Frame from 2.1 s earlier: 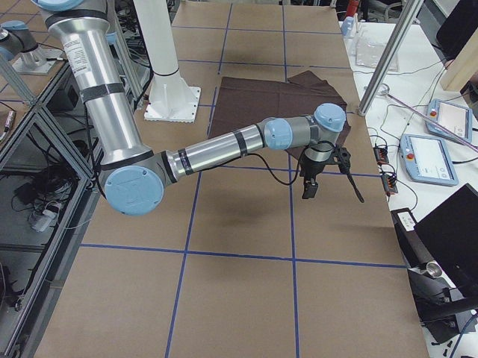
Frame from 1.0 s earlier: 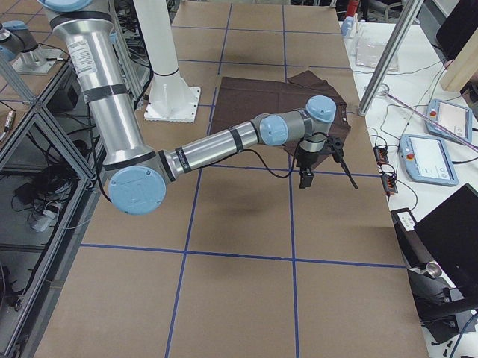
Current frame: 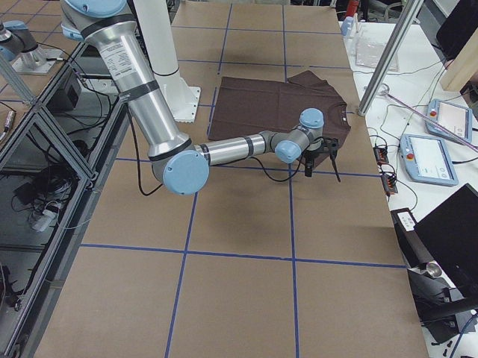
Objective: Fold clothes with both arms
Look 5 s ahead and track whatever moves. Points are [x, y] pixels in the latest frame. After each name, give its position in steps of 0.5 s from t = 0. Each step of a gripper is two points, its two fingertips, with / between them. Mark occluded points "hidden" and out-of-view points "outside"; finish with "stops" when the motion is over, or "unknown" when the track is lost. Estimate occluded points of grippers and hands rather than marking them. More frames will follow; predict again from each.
robot's right gripper: [312, 161]/[310, 176] [314, 160]/[312, 173] [314, 160]/[312, 171] [313, 167]/[313, 167] [314, 166]/[313, 167] [314, 162]/[312, 171] [313, 163]/[312, 172] [313, 166]/[311, 172] [314, 164]/[314, 164] [317, 136]/[317, 136] [316, 124]/[316, 124]

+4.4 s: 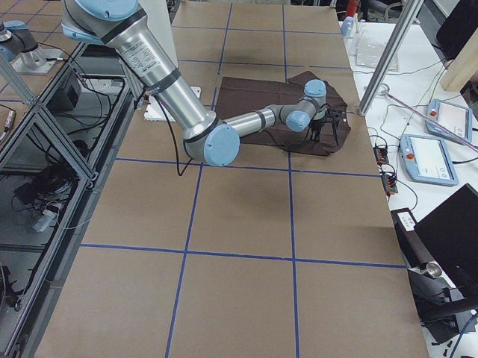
robot's left gripper: outside outside outside/[283, 2] [294, 27]/[293, 29] [305, 50]/[306, 56] [312, 60]/[314, 67] [310, 66]/[311, 72] [308, 68]/[309, 74] stops
robot's right gripper: [317, 140]/[317, 141] [317, 125]/[316, 125] [315, 110]/[313, 118] [305, 102]/[301, 118] [300, 109]/[296, 127] [298, 116]/[294, 134] stops

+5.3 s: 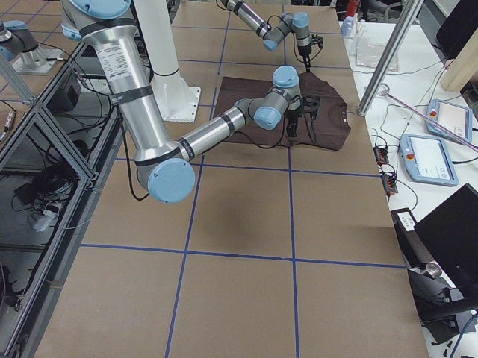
robot's left gripper: [308, 72]/[308, 72] [309, 72]/[309, 72] [307, 69]/[309, 73] [307, 70]/[308, 74] [307, 72]/[308, 74] [309, 74]/[309, 74] [312, 79]/[312, 79] [312, 88]/[312, 88] [312, 92]/[313, 95] [294, 79]/[294, 81] [276, 67]/[275, 68]
robot's right gripper: [299, 118]/[295, 136] [299, 118]/[295, 136] [299, 119]/[295, 137] [299, 119]/[295, 137] [299, 119]/[295, 137] [300, 121]/[295, 138] [301, 119]/[297, 137] [301, 119]/[297, 137] [301, 118]/[296, 136] [280, 108]/[273, 124] [243, 109]/[235, 122]

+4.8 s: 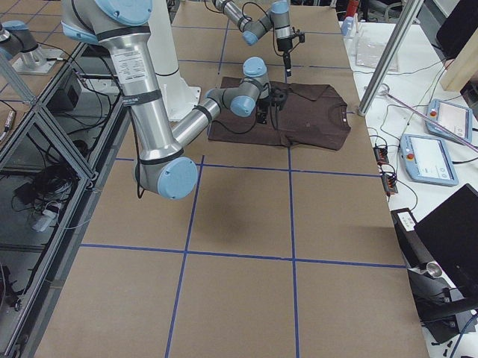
robot's left gripper: [279, 69]/[279, 70] [274, 66]/[274, 67] [274, 66]/[274, 67] [274, 66]/[274, 67] [274, 66]/[274, 67] [274, 65]/[274, 67] [251, 65]/[252, 66] [229, 70]/[230, 73] [226, 76]/[227, 80] stops
robot's right gripper: [254, 107]/[247, 121] [228, 118]/[219, 130] [219, 131]/[209, 141] [214, 133]/[205, 141] [212, 137]/[208, 140] [210, 136]/[210, 136] [211, 130]/[211, 130] stops

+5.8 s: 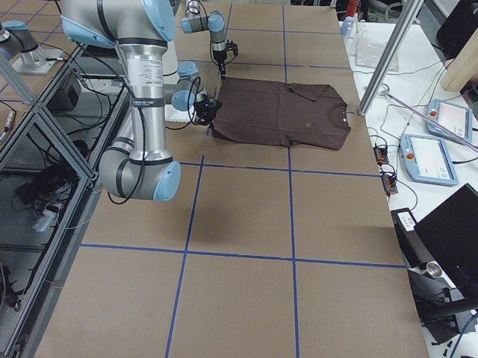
dark brown T-shirt: [280, 113] [275, 112] [270, 111] [265, 110] [279, 111] [288, 111] [293, 111] stops
robot's left gripper: [223, 78]/[224, 81] [222, 77]/[222, 77] [215, 71]/[215, 71] [209, 64]/[209, 64] [252, 63]/[252, 63] [286, 66]/[286, 66] [301, 64]/[301, 64] [307, 72]/[307, 72] stops
robot's right gripper: [212, 128]/[212, 128] [212, 126]/[212, 126] [209, 126]/[208, 126] [208, 119]/[207, 119] [247, 113]/[247, 113] [290, 126]/[290, 126] [312, 131]/[311, 132] [315, 137]/[315, 137] [318, 134]/[317, 135] [316, 123]/[312, 131] [286, 128]/[280, 138]

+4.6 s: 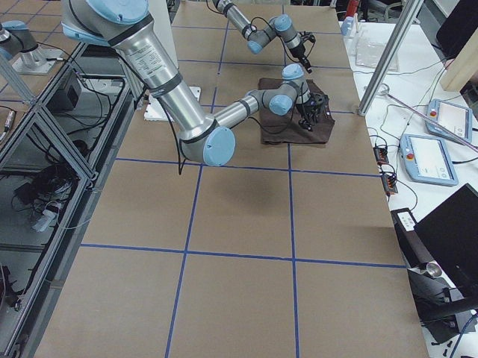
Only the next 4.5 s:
dark brown T-shirt: [295, 111] [295, 111] [295, 111] [295, 111] [290, 112] [285, 113] [264, 117] [248, 119] stops
robot's left gripper: [309, 71]/[310, 73] [307, 69]/[309, 71] [307, 69]/[309, 71] [307, 69]/[309, 71] [307, 70]/[309, 71] [307, 70]/[309, 71] [296, 71]/[297, 72] [271, 69]/[273, 70] [249, 78]/[251, 82] [248, 83]/[250, 86]
robot's right gripper: [315, 122]/[310, 131] [283, 128]/[277, 139] [273, 132]/[266, 143] [271, 136]/[265, 146] [267, 138]/[266, 140] [246, 127]/[246, 128] [200, 113]/[199, 114] [214, 108]/[205, 120] [238, 109]/[228, 123] [241, 109]/[232, 124]

